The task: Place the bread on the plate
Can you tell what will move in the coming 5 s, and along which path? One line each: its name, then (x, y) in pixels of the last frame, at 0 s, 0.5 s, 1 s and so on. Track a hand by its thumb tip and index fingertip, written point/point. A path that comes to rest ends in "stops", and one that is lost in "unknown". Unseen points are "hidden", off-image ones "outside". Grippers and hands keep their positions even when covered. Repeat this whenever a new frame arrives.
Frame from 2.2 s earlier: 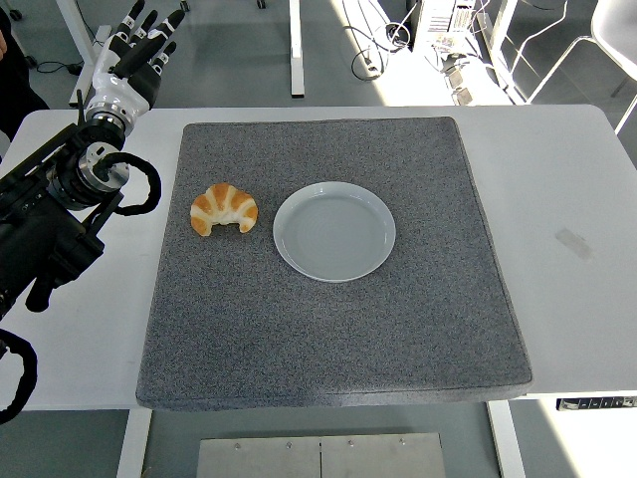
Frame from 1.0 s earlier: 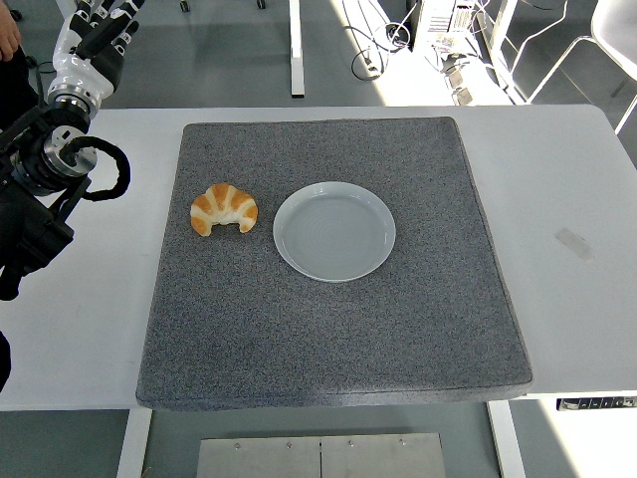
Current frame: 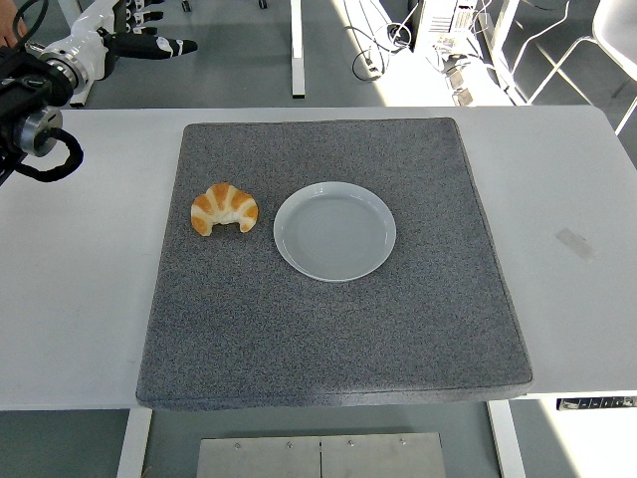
croissant: (224, 208) (224, 208) (224, 208) (224, 208) (224, 208) (224, 208) (224, 212) (224, 215) (224, 192) (239, 162) (266, 141)
robot hand: (196, 46)/(167, 0) (233, 126)/(231, 51) (218, 164)/(221, 93) (209, 193)/(216, 126) (210, 216)/(220, 150) (218, 224)/(230, 167) (225, 226)/(238, 183) (227, 222)/(240, 192) (226, 195)/(238, 169) (241, 165)/(252, 137) (268, 145)/(280, 115)

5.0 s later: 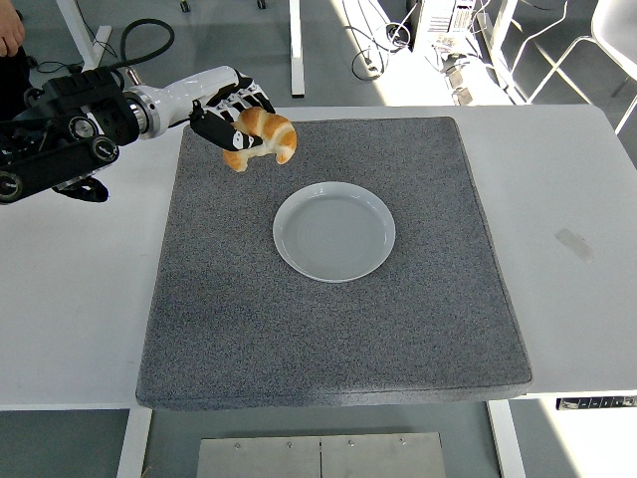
croissant: (260, 137) (328, 173) (326, 208) (329, 217) stops
robot hand: (262, 141)/(274, 112) (330, 178)/(345, 150) (329, 212)/(343, 186) (330, 221)/(346, 186) (329, 200)/(342, 149) (311, 117)/(302, 63) (231, 29)/(195, 8) (163, 0)/(118, 0) (133, 0)/(94, 0) (108, 1)/(78, 0) (123, 1)/(96, 0)

